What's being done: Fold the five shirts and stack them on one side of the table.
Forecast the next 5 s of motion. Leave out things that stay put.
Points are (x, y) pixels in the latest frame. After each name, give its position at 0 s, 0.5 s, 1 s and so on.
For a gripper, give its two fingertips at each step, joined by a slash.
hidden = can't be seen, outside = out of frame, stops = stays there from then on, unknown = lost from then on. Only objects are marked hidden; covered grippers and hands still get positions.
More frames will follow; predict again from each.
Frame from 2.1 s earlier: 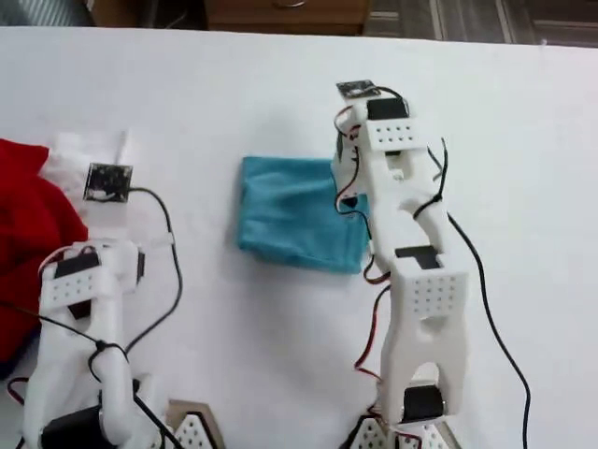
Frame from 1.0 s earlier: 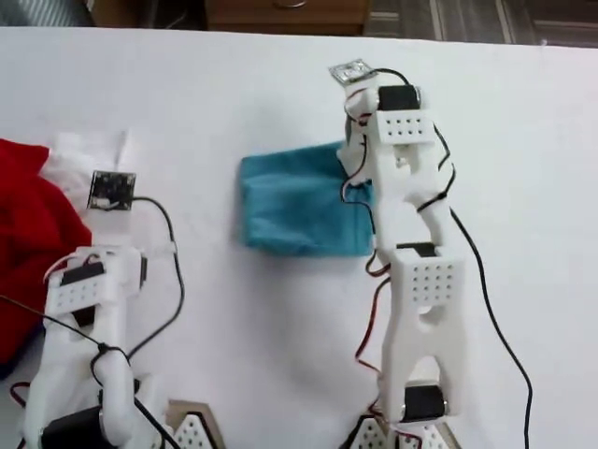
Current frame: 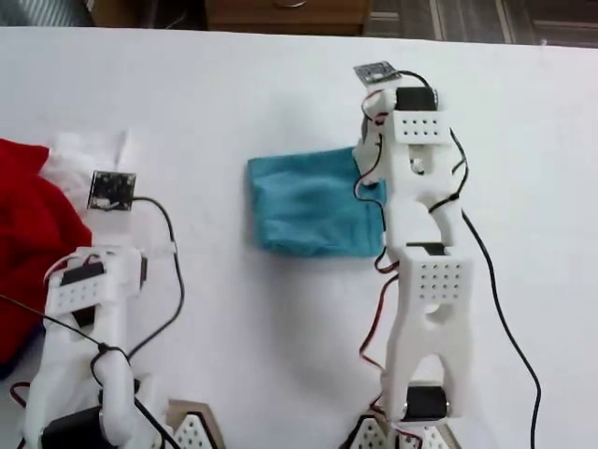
teal folded shirt: (324, 200) (322, 201) (337, 196) (390, 178) (469, 151) (484, 149) (491, 151) stops
left gripper: (131, 267)/(118, 266) (131, 267)/(118, 266) (132, 267)/(119, 266) (135, 269)/(122, 268) (136, 269)/(122, 268) (136, 269)/(122, 268) (136, 269)/(122, 268) (136, 269)/(122, 268) (136, 269)/(122, 268) (135, 268)/(121, 268) (119, 260)/(105, 260)
right gripper: (371, 186)/(381, 182) (359, 196)/(370, 191) (373, 187)/(383, 183) (428, 169)/(438, 166) (506, 148)/(517, 145) (517, 147)/(527, 144) (523, 147)/(535, 144) (511, 150)/(528, 145) (480, 155)/(500, 148) (458, 153)/(482, 146) (460, 142)/(484, 137)

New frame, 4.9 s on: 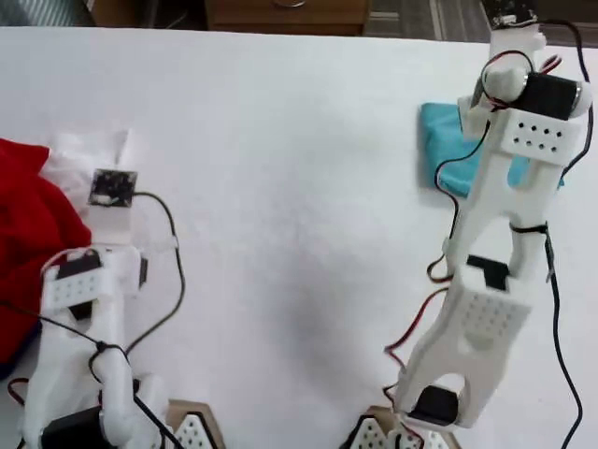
red shirt: (26, 243) (26, 243) (26, 243) (27, 240) (28, 236) (80, 234) (139, 256) (196, 284) (206, 290) stops
left gripper: (131, 265)/(118, 264) (87, 256)/(55, 255) (81, 266)/(35, 259) (86, 254)/(52, 246) (87, 225)/(72, 220) (162, 217)/(151, 209) (173, 241)/(158, 228) (164, 272)/(144, 254) (130, 296)/(103, 276) (178, 297)/(152, 273) (217, 297)/(199, 276)
right gripper: (472, 129)/(496, 126) (440, 195)/(463, 188) (433, 231)/(455, 223) (431, 238)/(453, 229) (431, 238)/(453, 229) (461, 251)/(484, 249) (459, 252)/(482, 251) (447, 249)/(470, 247) (378, 242)/(401, 235) (389, 243)/(412, 235) (426, 252)/(449, 246)

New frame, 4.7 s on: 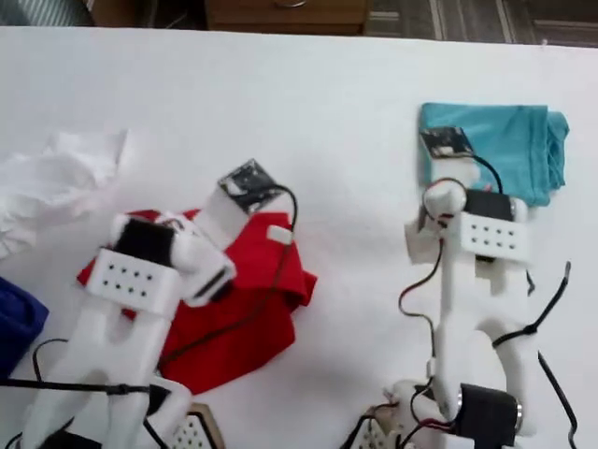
red shirt: (206, 290) (206, 290) (194, 292) (176, 294) (158, 294) (144, 292) (140, 292) (140, 293) (140, 293) (144, 291) (181, 268)
left gripper: (215, 296)/(191, 267) (219, 298)/(205, 283) (171, 283)/(162, 274) (94, 266)/(86, 257) (41, 276)/(32, 269) (17, 261)/(8, 255) (14, 257)/(6, 253) (17, 261)/(9, 256) (22, 266)/(13, 262) (22, 266)/(13, 262) (47, 251)/(37, 248)
right gripper: (419, 245)/(443, 239) (431, 257)/(454, 251) (429, 262)/(452, 255) (412, 259)/(436, 252) (360, 257)/(383, 246) (278, 294)/(296, 275) (233, 315)/(247, 292) (213, 304)/(228, 279) (192, 299)/(210, 273) (197, 299)/(211, 279) (266, 236)/(275, 229)

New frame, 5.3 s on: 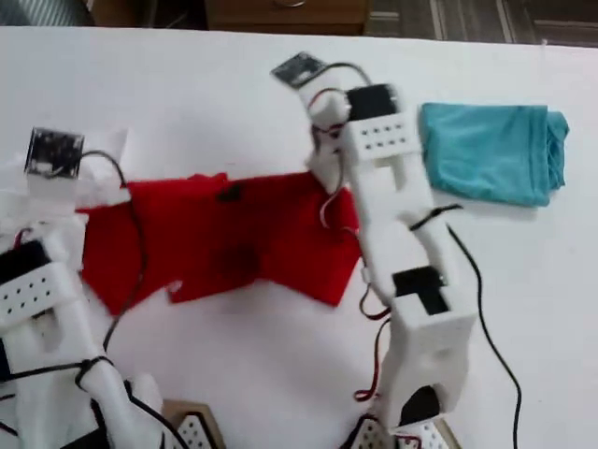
red shirt: (227, 237) (243, 220) (259, 202) (276, 185) (276, 185) (276, 184) (276, 184) (271, 193) (260, 209) (257, 212) (255, 202)
left gripper: (83, 230)/(72, 227) (103, 227)/(86, 220) (123, 223)/(100, 213) (143, 220)/(114, 206) (159, 238)/(132, 218) (175, 256)/(150, 230) (173, 239)/(158, 224) (168, 248)/(157, 236) (170, 273)/(154, 257) (165, 245)/(142, 221) (154, 224)/(139, 211)
right gripper: (327, 182)/(337, 176) (340, 164)/(355, 157) (352, 146)/(372, 137) (364, 128)/(390, 118) (382, 138)/(407, 129) (399, 149)/(425, 140) (401, 158)/(427, 149) (401, 159)/(427, 151) (400, 156)/(426, 148) (397, 148)/(423, 140) (394, 150)/(420, 142)

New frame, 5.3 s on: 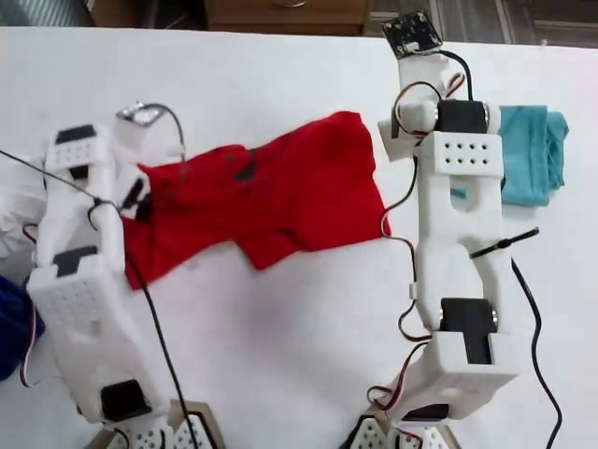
left gripper: (148, 211)/(137, 205) (155, 237)/(137, 222) (162, 262)/(137, 240) (167, 281)/(138, 254) (160, 276)/(140, 256) (156, 272)/(141, 258) (158, 278)/(139, 258) (160, 283)/(137, 258) (160, 286)/(134, 256) (149, 262)/(136, 251) (132, 245)/(122, 235)
right gripper: (392, 151)/(419, 143) (392, 154)/(418, 146) (391, 157)/(417, 150) (391, 161)/(417, 153) (395, 165)/(420, 153) (397, 169)/(421, 154) (397, 170)/(421, 155) (396, 171)/(421, 156) (396, 171)/(420, 156) (398, 169)/(422, 154) (361, 204)/(389, 189)

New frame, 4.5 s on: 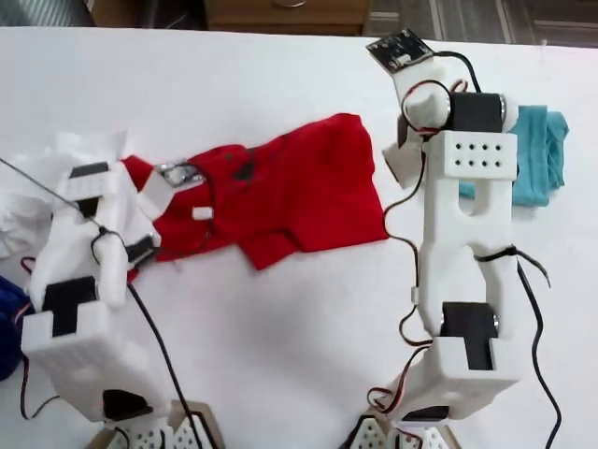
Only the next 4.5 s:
red shirt: (249, 196) (253, 193) (253, 193) (251, 193) (254, 193) (259, 186) (288, 180) (321, 179) (353, 191) (371, 205)
left gripper: (149, 262)/(136, 251) (132, 245)/(122, 235) (132, 245)/(122, 235) (136, 251)/(127, 240) (137, 252)/(128, 241) (145, 244)/(136, 234) (119, 195)/(109, 186) (108, 174)/(107, 178) (101, 173)/(108, 183) (89, 170)/(96, 180)
right gripper: (398, 169)/(422, 154) (361, 204)/(389, 189) (356, 240)/(405, 226) (342, 244)/(384, 231) (362, 235)/(375, 230) (371, 186)/(382, 181) (431, 116)/(444, 113) (484, 82)/(499, 81) (518, 96)/(545, 95) (540, 122)/(577, 121)

